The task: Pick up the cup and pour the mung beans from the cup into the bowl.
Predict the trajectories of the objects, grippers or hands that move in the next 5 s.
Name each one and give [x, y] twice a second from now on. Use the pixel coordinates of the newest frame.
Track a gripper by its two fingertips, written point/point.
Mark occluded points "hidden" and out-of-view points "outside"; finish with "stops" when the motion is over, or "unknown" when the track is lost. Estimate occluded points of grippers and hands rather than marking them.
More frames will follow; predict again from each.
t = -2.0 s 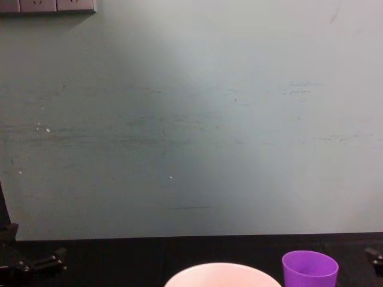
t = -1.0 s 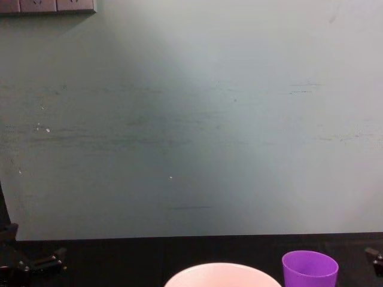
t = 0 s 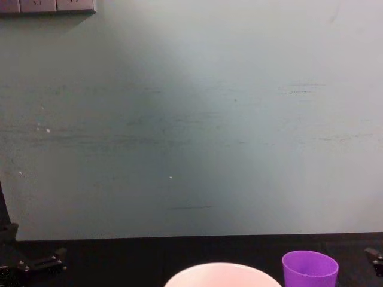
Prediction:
right gripper: [367, 252]/[342, 286] outside outside outside outside outside [354, 278]/[320, 286] [341, 273]/[306, 286] [327, 266]/[290, 286] [320, 260]/[281, 283] [316, 257]/[276, 280]

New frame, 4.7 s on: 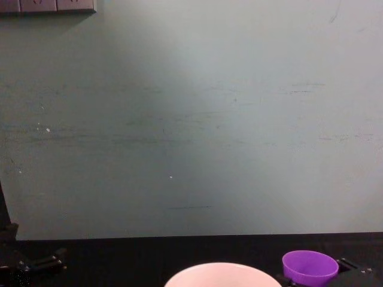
purple plastic cup: [309, 285] [308, 284] [307, 284] [307, 283] [312, 272] [332, 210] [341, 143] [350, 104] [351, 102] stops
right gripper: [317, 258]/[277, 281] [315, 257]/[275, 280] [314, 258]/[275, 279] [311, 260]/[278, 278] [316, 248]/[282, 264] [337, 187]/[299, 195] [346, 123]/[307, 127] [357, 85]/[316, 86] [358, 83]/[317, 84] stops

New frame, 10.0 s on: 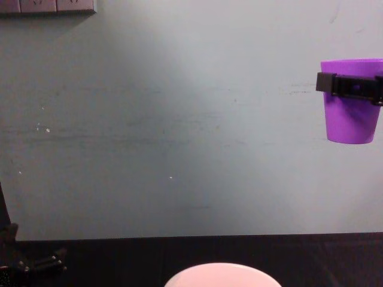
purple plastic cup: [352, 100] [352, 100] [352, 100] [352, 100] [352, 100] [352, 100] [347, 104] [322, 124] [296, 143] [292, 176] [289, 208]
right gripper: [359, 81]/[318, 81] [359, 81]/[318, 81] [359, 81]/[318, 81] [359, 81]/[318, 81] [359, 81]/[318, 81] [359, 81]/[318, 81] [354, 84]/[313, 87] [326, 101]/[288, 114] [299, 118]/[262, 141] [283, 151]/[262, 183] [268, 184]/[262, 225]

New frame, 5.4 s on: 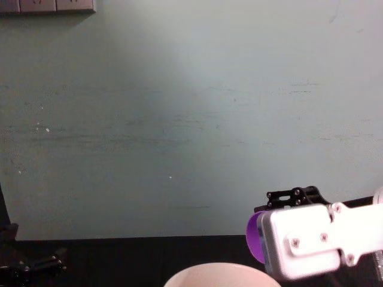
purple plastic cup: [285, 234] [278, 232] [273, 230] [272, 231] [271, 231] [297, 213] [312, 194] [319, 198] [319, 202] [320, 218] [324, 249]
right gripper: [256, 210]/[262, 258] [248, 209]/[262, 257] [242, 211]/[264, 256] [239, 217]/[268, 255] [235, 222]/[272, 255] [273, 189]/[283, 238] [309, 167]/[285, 198] [325, 173]/[287, 187] [325, 177]/[286, 189] [326, 192]/[289, 206] [330, 224]/[293, 240]

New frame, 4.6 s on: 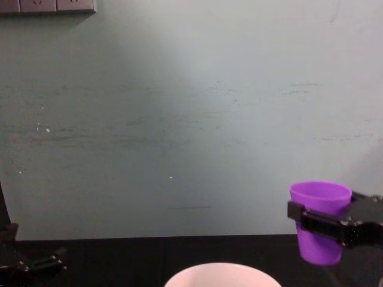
purple plastic cup: [321, 222] [324, 256] [312, 281] [318, 279] [320, 280] [320, 284] stops
right gripper: [327, 196]/[290, 210] [330, 231]/[294, 248] [318, 256]/[283, 275] [324, 254]/[290, 273] [326, 255]/[292, 274] [326, 254]/[290, 276] [330, 235]/[292, 256] [354, 188]/[318, 204] [382, 160]/[352, 171] outside outside

